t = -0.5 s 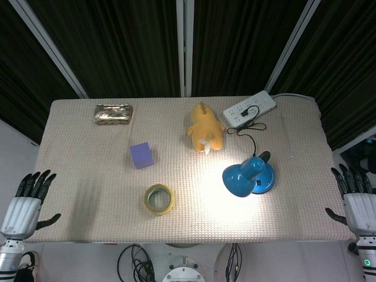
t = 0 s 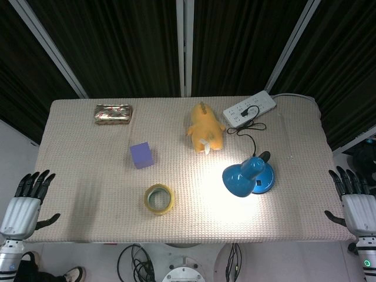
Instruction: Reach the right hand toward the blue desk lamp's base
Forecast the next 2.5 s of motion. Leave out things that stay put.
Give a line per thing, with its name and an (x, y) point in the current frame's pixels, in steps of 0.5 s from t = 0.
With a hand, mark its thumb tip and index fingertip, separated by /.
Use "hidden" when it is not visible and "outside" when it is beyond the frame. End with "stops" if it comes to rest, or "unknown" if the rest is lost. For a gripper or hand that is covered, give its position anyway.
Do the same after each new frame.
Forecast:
right robot hand: (325, 211)/(330, 171) (313, 210)/(314, 171) (292, 210)/(286, 178) (274, 204)/(262, 180) (270, 205)/(258, 181) (269, 204)/(257, 180)

